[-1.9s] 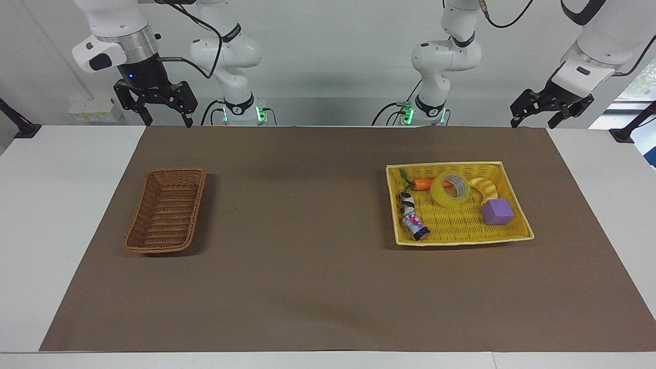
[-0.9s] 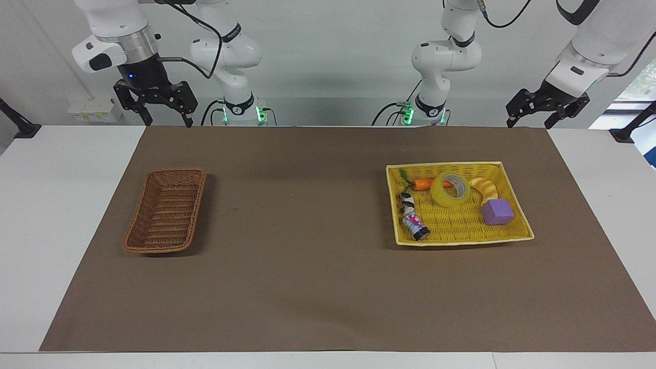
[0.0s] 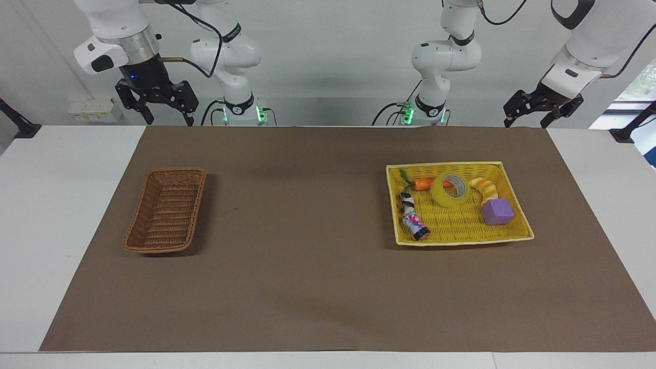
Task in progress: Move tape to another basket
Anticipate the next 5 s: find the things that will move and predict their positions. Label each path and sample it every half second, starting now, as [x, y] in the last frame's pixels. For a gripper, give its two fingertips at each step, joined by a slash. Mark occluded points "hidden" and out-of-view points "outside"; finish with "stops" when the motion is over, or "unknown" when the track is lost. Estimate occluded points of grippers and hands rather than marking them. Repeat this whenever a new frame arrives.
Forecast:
yellow tape roll: [450, 189] [450, 189] [450, 189] [450, 189] [450, 189] [450, 189] [457, 186] [450, 177] [394, 167] [343, 149] [325, 145]
robot's left gripper: [509, 125]/[542, 125] [498, 140]/[529, 141] [490, 155]/[518, 156] [472, 178]/[497, 178] [453, 189]/[471, 190] [459, 192]/[465, 193] [480, 184]/[486, 184] [461, 181]/[467, 181] [399, 167]/[406, 167] [353, 154]/[359, 154] [332, 149]/[337, 150]
robot's right gripper: [153, 120]/[190, 122] [151, 120]/[188, 122] [151, 120]/[189, 122] [151, 120]/[189, 122] [151, 120]/[189, 122] [151, 120]/[189, 122] [160, 121]/[197, 122] [212, 137]/[247, 130] [272, 151]/[303, 142] [303, 155]/[329, 146] [307, 154]/[332, 145]

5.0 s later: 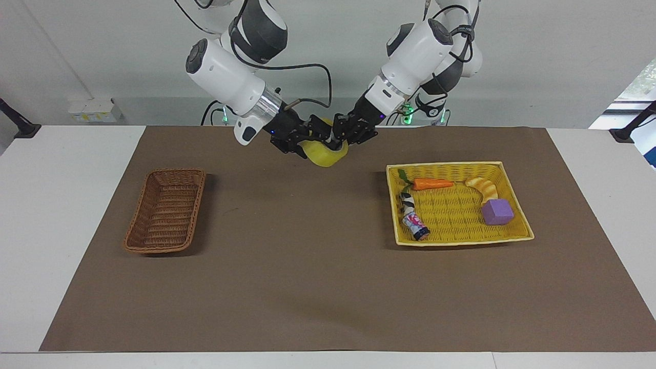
yellow tape roll: [324, 145] [318, 145] [296, 153] [286, 153] [209, 165] [173, 185] [165, 197] [165, 200] [169, 202] stops
robot's left gripper: [331, 149]/[337, 150] [326, 149]/[331, 151] [327, 137]/[347, 145] [362, 149]/[384, 153] [426, 166]/[452, 165] [484, 158]/[516, 159] [501, 140]/[535, 141] [504, 142]/[539, 143] [505, 143]/[540, 144] [511, 143]/[546, 142] [511, 143]/[546, 142]
robot's right gripper: [307, 154]/[332, 145] [312, 150]/[323, 146] [303, 153]/[303, 153] [260, 148]/[260, 148] [200, 167]/[200, 167] [176, 186]/[176, 186] [174, 195]/[174, 195] [168, 198]/[171, 198] [166, 196]/[193, 196] [163, 185]/[196, 186] [194, 160]/[226, 164]

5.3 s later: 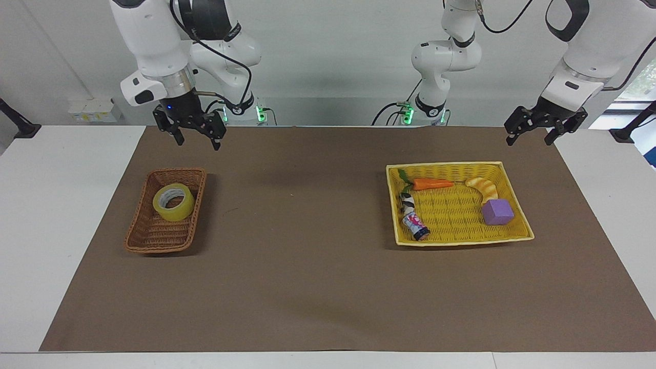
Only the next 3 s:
robot's right gripper: [181, 139]/[214, 144] [153, 106]/[189, 112] [154, 111]/[189, 116] [148, 107]/[185, 111] [151, 108]/[188, 110] stops

